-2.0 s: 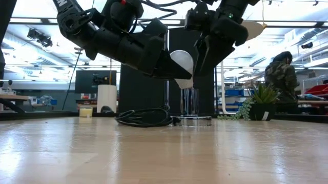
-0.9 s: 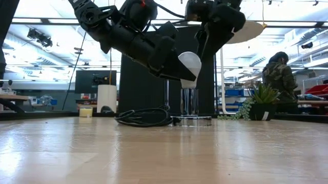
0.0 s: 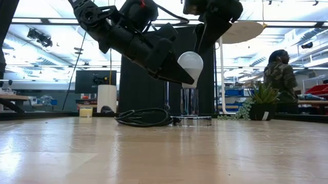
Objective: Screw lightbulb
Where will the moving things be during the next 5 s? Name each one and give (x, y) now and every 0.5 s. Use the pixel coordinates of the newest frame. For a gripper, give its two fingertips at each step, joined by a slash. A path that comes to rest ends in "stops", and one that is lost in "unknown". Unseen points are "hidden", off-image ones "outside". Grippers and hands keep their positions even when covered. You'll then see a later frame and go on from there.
robot's left gripper: (190, 84)/(194, 82) (185, 87)/(191, 87) (184, 80)/(190, 78) (182, 81)/(188, 80) (181, 82)/(188, 81) (182, 80)/(189, 79) (183, 79)/(189, 78) (181, 81)/(189, 79) (179, 84)/(187, 82) (178, 85)/(186, 83) (176, 87)/(184, 86)
robot's right gripper: (200, 53)/(194, 58) (200, 59)/(192, 63) (195, 56)/(189, 60) (196, 58)/(192, 62) (196, 58)/(192, 62) (202, 59)/(196, 63) (206, 60)/(199, 64) (213, 62)/(203, 65) (214, 61)/(202, 63) (217, 56)/(201, 57) (211, 45)/(197, 49)

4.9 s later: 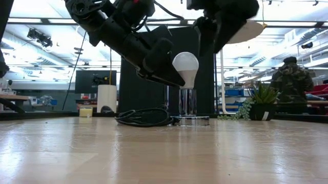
white light bulb: (186, 70) (187, 70) (190, 70) (193, 70) stops
robot's left gripper: (177, 86)/(185, 85) (180, 84)/(187, 82) (179, 84)/(187, 82) (170, 83)/(177, 84) (159, 85)/(167, 86) (165, 78)/(172, 75) (167, 77)/(173, 77) (167, 76)/(173, 77) (161, 83)/(168, 86) (159, 85)/(168, 86) (161, 90)/(172, 91)
robot's right gripper: (214, 51)/(200, 55) (204, 50)/(190, 53) (190, 62)/(178, 62) (182, 57)/(172, 59) (185, 39)/(176, 44) (207, 29)/(195, 36) (213, 34)/(196, 37) (210, 34)/(196, 38) (218, 47)/(204, 47) (231, 42)/(214, 43) (229, 48)/(213, 45)

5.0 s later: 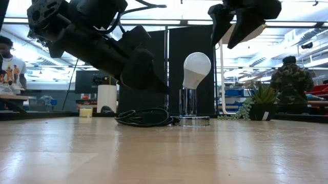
white light bulb: (195, 71) (195, 71) (195, 71) (195, 71) (196, 71) (197, 71) (197, 71) (195, 71) (192, 70) (188, 65) (187, 62)
robot's left gripper: (161, 90)/(172, 91) (172, 87)/(185, 89) (178, 95)/(191, 99) (179, 95)/(191, 99) (179, 94)/(192, 98) (179, 93)/(192, 96) (181, 87)/(195, 89) (181, 88)/(194, 90) (180, 89)/(193, 92) (177, 88)/(191, 92) (174, 91)/(189, 92)
robot's right gripper: (229, 48)/(213, 45) (217, 62)/(201, 58) (212, 62)/(198, 60) (216, 63)/(200, 61) (214, 62)/(200, 60) (207, 70)/(194, 65) (198, 74)/(186, 68) (194, 89)/(181, 82) (195, 88)/(184, 84) (190, 76)/(181, 73) (189, 74)/(181, 75)

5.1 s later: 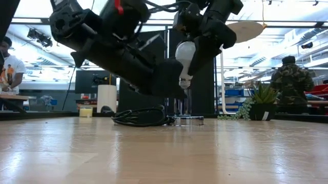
white light bulb: (187, 62) (186, 64) (187, 67) (189, 69) (193, 67) (187, 64) (192, 65) (200, 67) (195, 66) (200, 67) (191, 65)
chrome lamp base with socket: (184, 110) (185, 110) (185, 110) (187, 110) (192, 109) (191, 105) (191, 108) stops
robot's left gripper: (171, 96)/(186, 98) (179, 104)/(193, 106) (180, 105)/(190, 107) (182, 103)/(191, 104) (187, 100)/(196, 102) (187, 97)/(196, 98) (185, 100)/(194, 101) stops
robot's right gripper: (188, 74)/(180, 75) (187, 76)/(179, 78) (192, 81)/(182, 83) (191, 82)/(183, 84) (199, 80)/(186, 83) (193, 80)/(189, 86) (206, 84)/(199, 87) (217, 77)/(204, 79) (211, 71)/(195, 68) (215, 74)/(197, 73) (207, 71)/(189, 66)

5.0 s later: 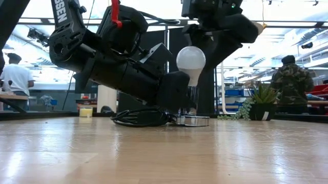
white light bulb: (191, 65) (204, 69) (241, 102) (244, 112) (238, 112) (236, 112) (239, 112) (247, 112) (257, 112) (254, 112) (260, 112)
robot's left gripper: (184, 102)/(194, 103) (184, 102)/(194, 103) (182, 106)/(192, 107) (180, 108)/(193, 111) (178, 100)/(194, 102) (175, 86)/(191, 85) (175, 80)/(192, 78) (188, 72)/(206, 70) (227, 72)/(249, 80) (229, 85)/(252, 88) (234, 103)/(259, 108)
robot's right gripper: (207, 71)/(189, 66) (206, 73)/(190, 66) (211, 71)/(197, 66) (234, 64)/(229, 65) (236, 84)/(235, 85) (227, 96)/(229, 96) (232, 105)/(235, 107) (236, 93)/(233, 98) (265, 97)/(253, 100) (268, 103)/(254, 101) (266, 109)/(248, 107)

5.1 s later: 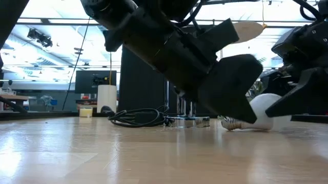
white light bulb: (261, 112) (263, 112) (262, 112) (266, 106) (274, 97) (283, 112) (284, 112) (283, 112) (280, 108) (264, 94) (245, 79)
robot's left gripper: (230, 109)/(254, 117) (230, 112)/(248, 121) (231, 112)/(249, 121) (224, 74)/(241, 75) (217, 34)/(235, 32) (194, 62)/(209, 60) (180, 74)/(195, 74) (170, 85)/(185, 85) (169, 94)/(181, 93) (166, 111)/(180, 112) (163, 113)/(177, 116)
robot's right gripper: (266, 114)/(246, 109) (258, 130)/(239, 121) (249, 125)/(236, 119) (251, 123)/(236, 118) (252, 91)/(236, 93) (255, 88)/(243, 88) (288, 99)/(263, 101) (281, 123)/(258, 119) (274, 128)/(256, 122) (254, 109)/(239, 106) (238, 96)/(225, 96)

